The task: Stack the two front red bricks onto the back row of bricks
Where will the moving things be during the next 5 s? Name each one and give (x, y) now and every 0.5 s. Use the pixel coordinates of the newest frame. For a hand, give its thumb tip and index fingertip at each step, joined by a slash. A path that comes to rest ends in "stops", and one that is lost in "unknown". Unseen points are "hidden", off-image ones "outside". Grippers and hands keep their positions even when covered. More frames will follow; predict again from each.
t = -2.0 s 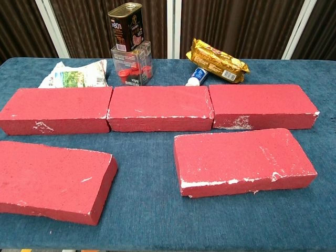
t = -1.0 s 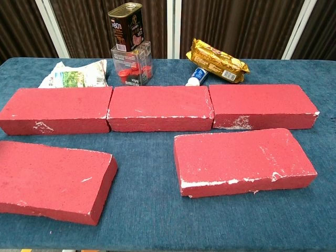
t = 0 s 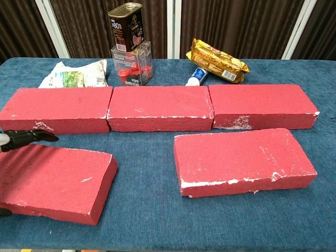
red foam brick: (49, 181) (49, 181) (50, 179) (51, 170) (55, 99) (82, 88) (85, 93) (85, 94) (87, 93) (88, 95) (87, 96)
left robot hand: (11, 213)/(58, 139) (22, 211)/(69, 142) (23, 207)/(71, 141) (20, 198)/(69, 126) (34, 122)/(71, 61) (80, 104)/(103, 60) (84, 107)/(104, 65) (84, 108)/(104, 67) (86, 107)/(106, 66) (87, 109)/(107, 68) (87, 110)/(107, 70)

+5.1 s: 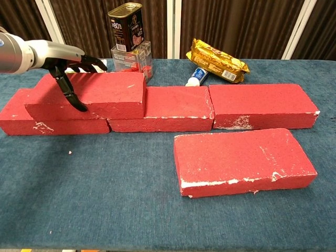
red foam brick with chipped white edge: (242, 163) (242, 163) (242, 163) (242, 163) (242, 163) (242, 163) (242, 163) (242, 163) (241, 162) (240, 160) (238, 139)
left robot hand: (87, 110)/(107, 70) (87, 109)/(108, 69) (86, 108)/(108, 67) (78, 104)/(102, 61) (46, 94)/(74, 40) outside outside outside outside outside outside
right robot hand: outside outside outside outside outside outside (326, 174)/(275, 105) (287, 188)/(240, 125) (260, 189)/(218, 129) (250, 188)/(211, 127) (247, 167)/(210, 103)

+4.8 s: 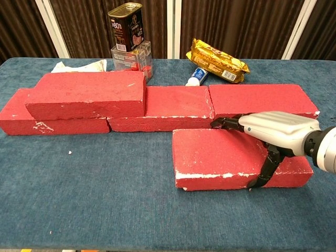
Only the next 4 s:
red foam brick with chipped white edge: (239, 159) (236, 109) (230, 69) (208, 84) (203, 88) (200, 91) (197, 92) stops
right robot hand: (248, 186)/(211, 124) (246, 138)/(208, 70) (238, 92)/(203, 38) (216, 104)/(184, 55) (209, 107)/(182, 59) (206, 110)/(180, 64) (204, 110)/(177, 64) (202, 111)/(177, 65) (207, 102)/(180, 51)

